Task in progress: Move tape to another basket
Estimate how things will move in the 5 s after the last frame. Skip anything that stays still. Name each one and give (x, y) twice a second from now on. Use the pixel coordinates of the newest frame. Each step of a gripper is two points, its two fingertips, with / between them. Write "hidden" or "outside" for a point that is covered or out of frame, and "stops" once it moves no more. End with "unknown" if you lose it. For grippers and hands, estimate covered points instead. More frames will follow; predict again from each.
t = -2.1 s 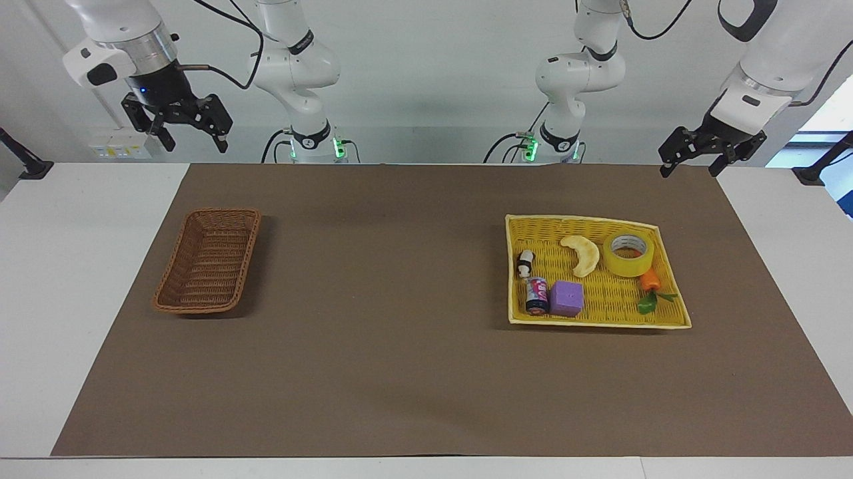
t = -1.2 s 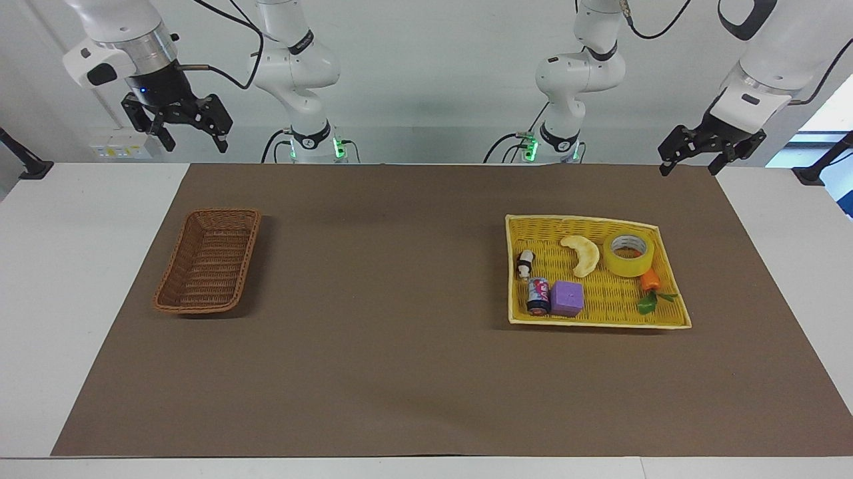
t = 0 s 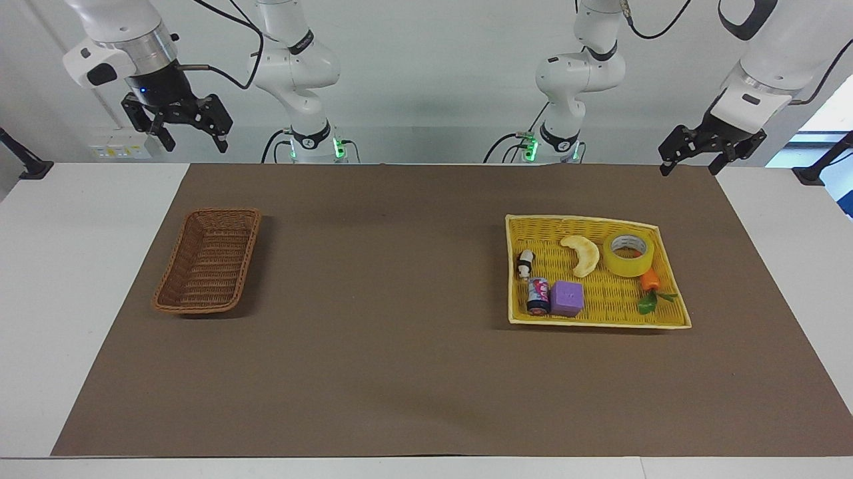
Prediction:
yellow tape roll: (628, 254) (628, 254) (628, 254) (628, 254) (628, 254) (628, 254) (628, 254) (628, 254) (623, 247) (627, 246) (619, 234)
robot's left gripper: (667, 172)/(712, 171) (667, 172)/(712, 171) (667, 172)/(712, 171) (668, 172)/(713, 171) (677, 177)/(720, 174) (665, 211)/(705, 208) (647, 230)/(680, 228) (631, 245)/(652, 243) (631, 249)/(643, 248) (651, 238)/(660, 237) (653, 212)/(662, 211)

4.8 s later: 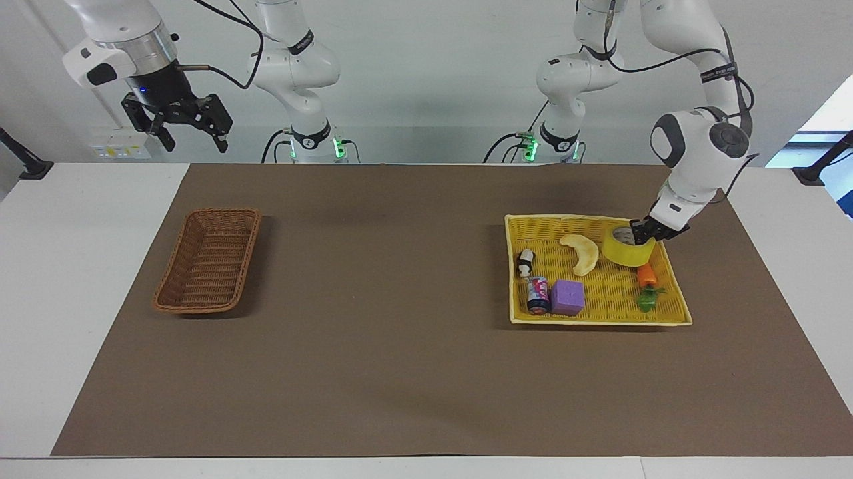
yellow tape roll: (628, 245) (597, 213) (514, 197) (482, 192) (443, 187) (387, 182) (382, 178) (382, 178) (382, 175) (328, 182) (263, 208)
robot's left gripper: (655, 219)/(664, 219) (615, 214)/(623, 212) (535, 201)/(543, 200) (474, 192)/(482, 192) (428, 189)/(436, 189) (396, 184)/(404, 184) (392, 180)/(400, 181) (390, 178)/(401, 180) (388, 160)/(420, 167) (432, 164)/(460, 169) (502, 195)/(533, 195)
robot's right gripper: (173, 147)/(222, 148) (173, 147)/(222, 148) (197, 149)/(247, 146) (242, 156)/(286, 147) (322, 166)/(358, 152) (353, 177)/(385, 160) (352, 177)/(381, 161) (363, 173)/(380, 165) (363, 173)/(372, 168) (321, 187)/(328, 184) (246, 216)/(250, 214)

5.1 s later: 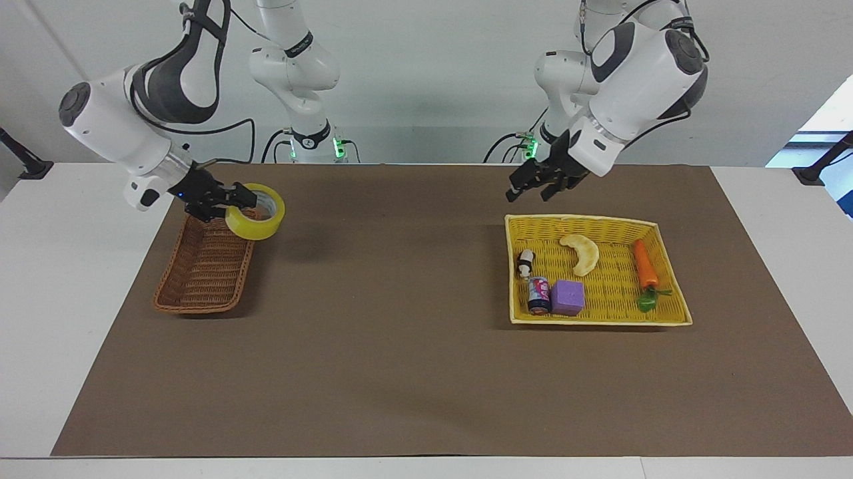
yellow tape roll: (255, 212) (228, 231) (215, 242) (212, 246) (210, 250) stops
robot's left gripper: (517, 200)/(548, 200) (624, 219)/(664, 221) (663, 184)/(710, 185) stops
robot's right gripper: (238, 222)/(243, 221) (213, 243)/(217, 242) (203, 247)/(207, 246) (194, 252)/(212, 246) (182, 253)/(213, 244) (171, 264)/(207, 255) (196, 249)/(237, 248) (197, 206)/(239, 211) (205, 185)/(248, 192) (181, 142)/(226, 150) (183, 146)/(230, 150)

